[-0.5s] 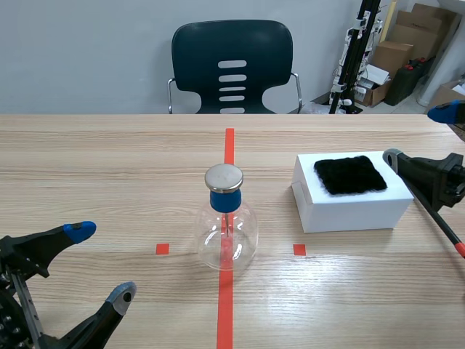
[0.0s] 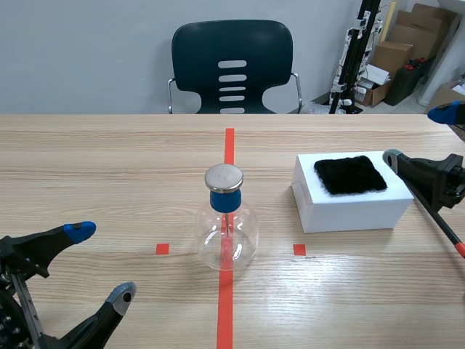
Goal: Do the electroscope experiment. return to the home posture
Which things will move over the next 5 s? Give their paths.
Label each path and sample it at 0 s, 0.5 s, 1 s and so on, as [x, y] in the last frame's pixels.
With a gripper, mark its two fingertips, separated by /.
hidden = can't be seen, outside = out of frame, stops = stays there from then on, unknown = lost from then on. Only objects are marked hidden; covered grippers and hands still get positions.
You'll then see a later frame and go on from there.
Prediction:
left gripper: [94, 227]/[133, 285] [62, 214]/[101, 273] [30, 201]/[68, 261] [5, 189]/[45, 252] [7, 179]/[62, 252] [14, 181]/[81, 256] [29, 211]/[94, 284] [28, 219]/[93, 294] stops
right gripper: [429, 114]/[386, 154] [442, 125]/[401, 171] [455, 135]/[415, 188] [464, 151]/[418, 213] [439, 188]/[369, 271] [402, 208]/[337, 300] [408, 201]/[337, 289] stops

